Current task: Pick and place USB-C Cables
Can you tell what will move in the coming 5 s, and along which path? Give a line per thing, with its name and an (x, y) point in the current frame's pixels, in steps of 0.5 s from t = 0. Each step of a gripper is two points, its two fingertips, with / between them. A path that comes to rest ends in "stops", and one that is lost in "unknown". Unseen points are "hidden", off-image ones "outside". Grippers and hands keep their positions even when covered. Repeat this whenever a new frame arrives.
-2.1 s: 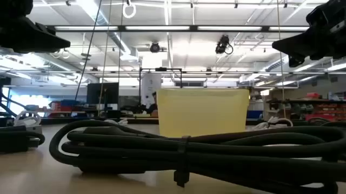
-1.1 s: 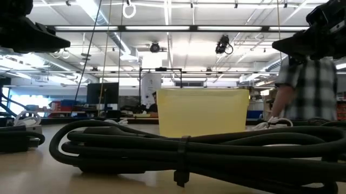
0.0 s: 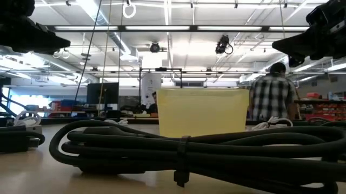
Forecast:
robot's left gripper: (70, 42)/(70, 42) (82, 28)/(82, 27) (84, 21)/(84, 21) (83, 16)/(83, 16) (79, 10)/(79, 6) (79, 12)/(79, 4) stops
robot's right gripper: (272, 47)/(271, 48) (272, 31)/(271, 32) outside outside outside (260, 16)/(262, 25) (275, 71)/(273, 75) (272, 102)/(266, 104) (264, 111)/(258, 112) (263, 114)/(256, 115) (271, 127)/(263, 126)

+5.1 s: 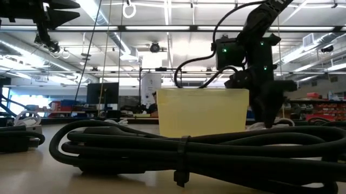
white coiled cable: (271, 126) (272, 115) (242, 63) (203, 1) (190, 57) (205, 97) hidden hidden hidden hidden hidden
yellow plastic bin: (203, 113) (203, 113) (203, 113) (203, 113) (203, 113) (203, 113) (203, 113) (203, 113) (207, 113) (211, 113) (211, 113)
robot's right gripper: (267, 128)/(259, 127) (268, 125)/(268, 125) (217, 31)/(218, 34) outside/(192, 3) (188, 67)/(192, 69) (202, 100)/(206, 101) (208, 103)/(212, 104) (208, 103)/(211, 104) (213, 110)/(217, 110) (197, 106)/(207, 109) (195, 105)/(205, 108)

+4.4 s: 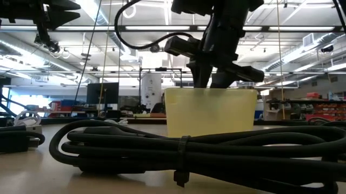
white coiled cable: (116, 123) (116, 123) (116, 123) (116, 123) (116, 123) (116, 123) (116, 123) (116, 123) (121, 119) (136, 93) (162, 10)
robot's left gripper: (80, 14)/(80, 6) (80, 14)/(80, 6) (80, 14)/(80, 6) (82, 36)/(84, 31) (92, 41)/(94, 30) (99, 71)/(106, 67) (114, 96)/(124, 93) (109, 122)/(120, 121) (120, 128)/(126, 128) (146, 93)/(147, 92) (163, 14)/(163, 13)
robot's right gripper: (197, 106)/(207, 109) (195, 105)/(205, 108) (193, 105)/(207, 109) (137, 13)/(146, 28) outside outside outside outside outside outside outside

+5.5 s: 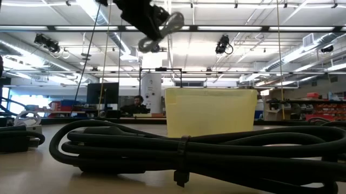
white coiled cable: (161, 32) (177, 58) (195, 70) (209, 75) (208, 94) hidden hidden hidden hidden hidden hidden
robot's left gripper: (159, 42)/(158, 41) (187, 52)/(186, 52) (198, 80)/(196, 81) (201, 83)/(200, 84) (199, 100)/(198, 101) (196, 115)/(195, 116) (205, 113)/(196, 116) (226, 49)/(223, 52) (176, 30)/(178, 27) (146, 12)/(151, 7) outside
robot's right gripper: outside outside outside outside outside outside outside outside outside (256, 26)/(261, 27) (234, 77)/(242, 81)

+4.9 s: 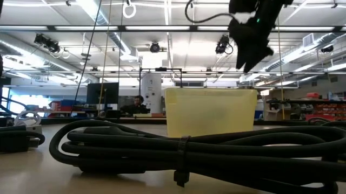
white cable with red tie: hidden hidden hidden hidden hidden hidden hidden (207, 58) (213, 74) (219, 90) hidden
robot's right gripper: (235, 70)/(243, 74) (237, 95)/(246, 99) (232, 114)/(241, 117) (233, 125)/(242, 127) (238, 124)/(238, 124) (227, 62)/(228, 62) (208, 34)/(208, 35) (215, 50)/(216, 50) (220, 72)/(221, 72) (218, 87)/(218, 88) (221, 101)/(222, 102)

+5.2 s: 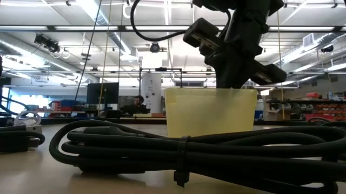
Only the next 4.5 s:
robot's right gripper: (221, 104)/(221, 104) (225, 104)/(226, 104) (224, 108)/(225, 108) (227, 109)/(228, 109) (220, 106)/(224, 107) (215, 103)/(221, 106) (211, 95)/(222, 102) (219, 89)/(230, 96) (223, 92)/(233, 98) (164, 57)/(171, 69)

